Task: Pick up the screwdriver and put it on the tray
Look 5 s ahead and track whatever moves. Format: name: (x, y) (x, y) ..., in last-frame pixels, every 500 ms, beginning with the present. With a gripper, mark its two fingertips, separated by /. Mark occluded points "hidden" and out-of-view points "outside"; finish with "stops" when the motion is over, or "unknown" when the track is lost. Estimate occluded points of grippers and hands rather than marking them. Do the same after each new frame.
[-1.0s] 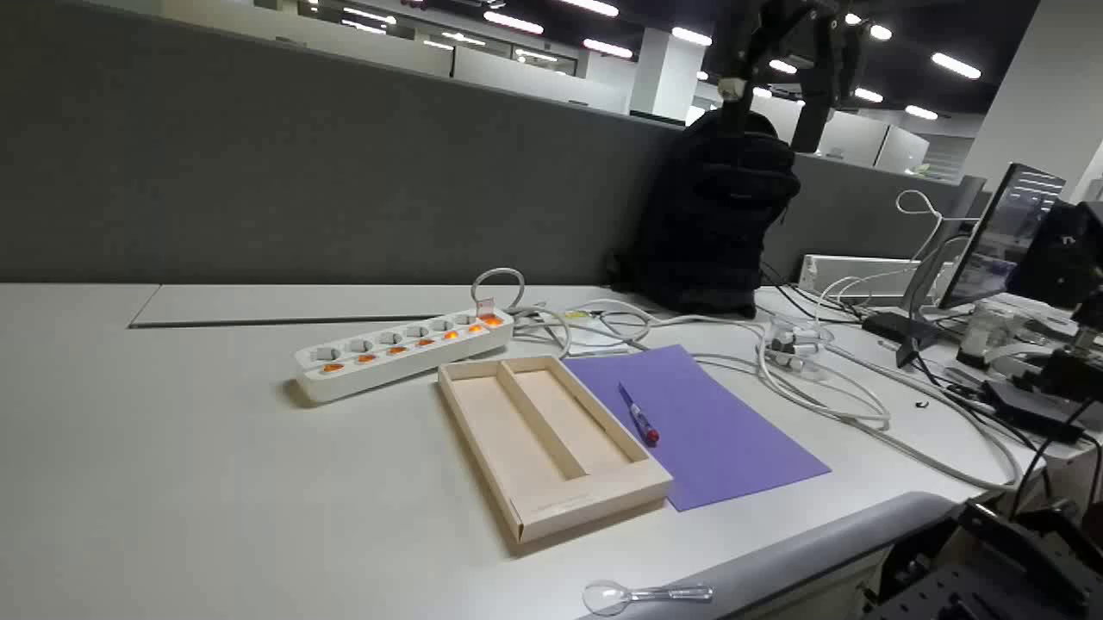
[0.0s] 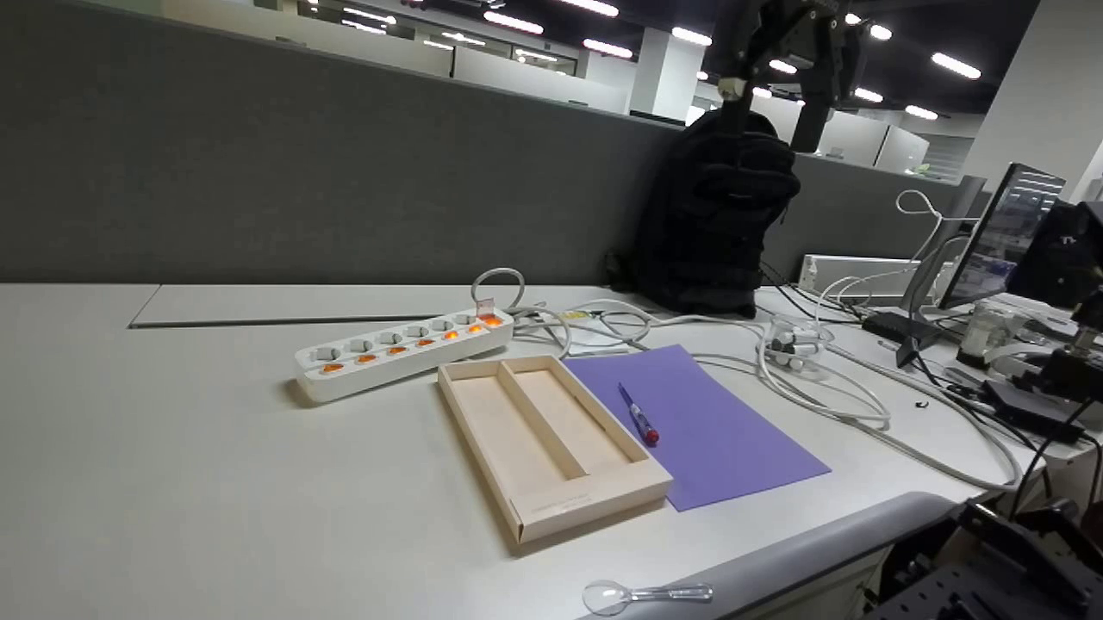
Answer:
gripper: (797, 148)/(733, 133) (798, 160)/(733, 146) (786, 205)/(719, 193) (771, 251)/(703, 240) (752, 292)/(685, 283) (742, 315)/(674, 307) (749, 337)/(683, 329) (738, 385)/(678, 379) (701, 406)/(645, 405) (687, 405)/(634, 410) (667, 411)/(639, 415)

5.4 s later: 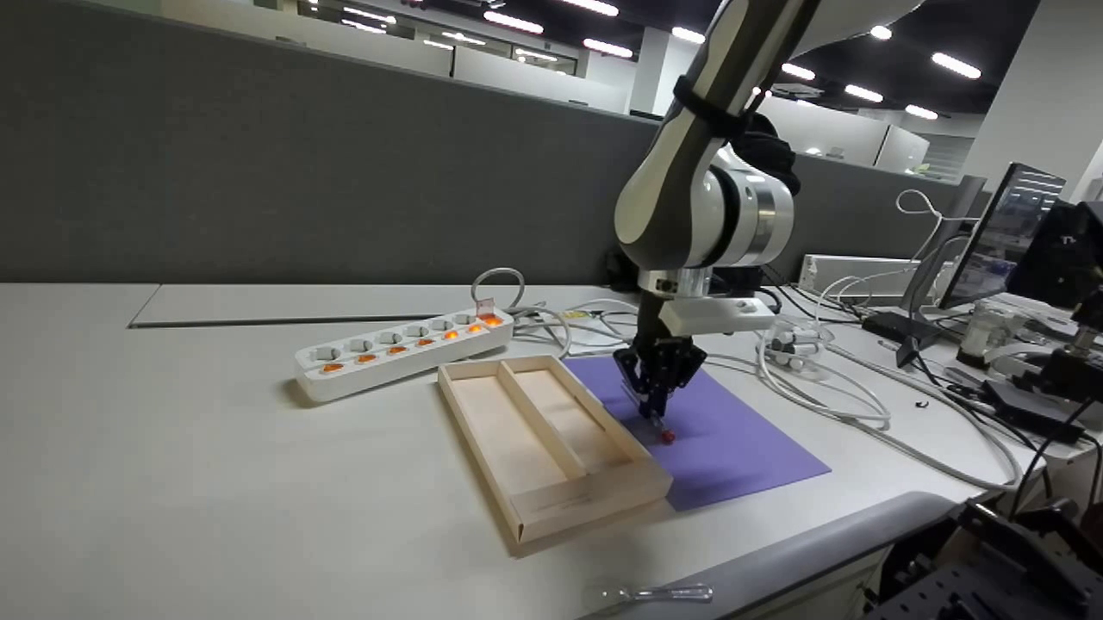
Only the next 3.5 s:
red-capped screwdriver: (650, 415) (631, 405) (589, 386) (578, 407) (596, 425) (607, 445) stops
gripper: (656, 413)/(647, 414) (640, 401)/(630, 402) (587, 376)/(578, 377) (584, 407)/(575, 408) (605, 425)/(596, 426) (624, 456)/(614, 457) (625, 453)/(608, 455) (634, 428)/(591, 429)

